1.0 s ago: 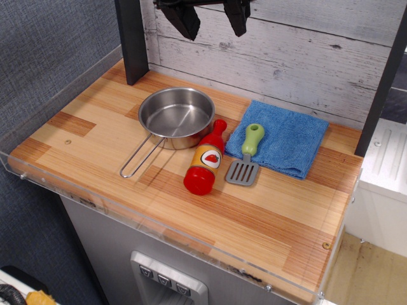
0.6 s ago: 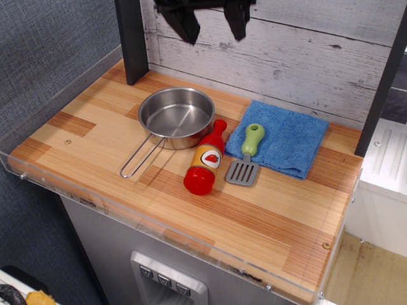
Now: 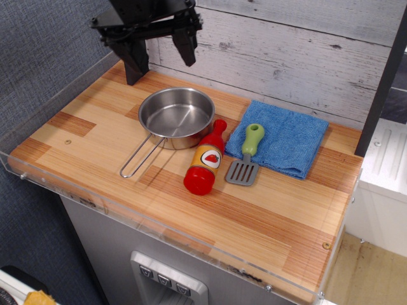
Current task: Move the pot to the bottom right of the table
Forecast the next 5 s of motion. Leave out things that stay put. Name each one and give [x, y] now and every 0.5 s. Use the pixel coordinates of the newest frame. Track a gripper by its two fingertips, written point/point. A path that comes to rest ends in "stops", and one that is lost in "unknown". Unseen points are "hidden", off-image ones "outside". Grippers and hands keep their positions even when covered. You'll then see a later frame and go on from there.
steel pot with wire handle: [175, 121] [175, 121] [175, 121] [175, 121] [175, 121] [173, 122] [168, 122] [171, 112] [193, 76] [211, 85] [220, 132]
black robot gripper: [141, 74]/[190, 65] [118, 94]/[166, 80] [124, 125]/[169, 112] [125, 139]/[169, 128] [113, 144]/[156, 132] [123, 147]/[152, 135] [131, 137]/[144, 132] [133, 119]/[146, 116] [155, 81]/[165, 81] [171, 84]/[181, 86] [183, 123]/[192, 127]

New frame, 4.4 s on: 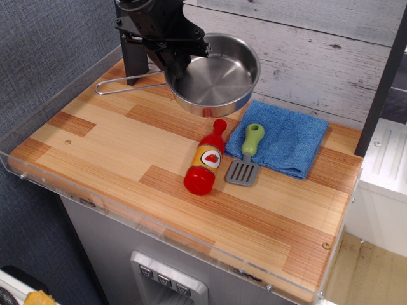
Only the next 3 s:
steel pot with wire handle: [209, 76] [218, 122] [228, 169] [248, 188] [262, 203] [265, 209] [263, 208]
black robot gripper: [169, 76]/[179, 78] [180, 115]/[190, 119] [192, 155]/[201, 160] [213, 171]/[221, 177] [227, 186]/[235, 193] [226, 186]/[244, 200] [216, 163]/[246, 183]

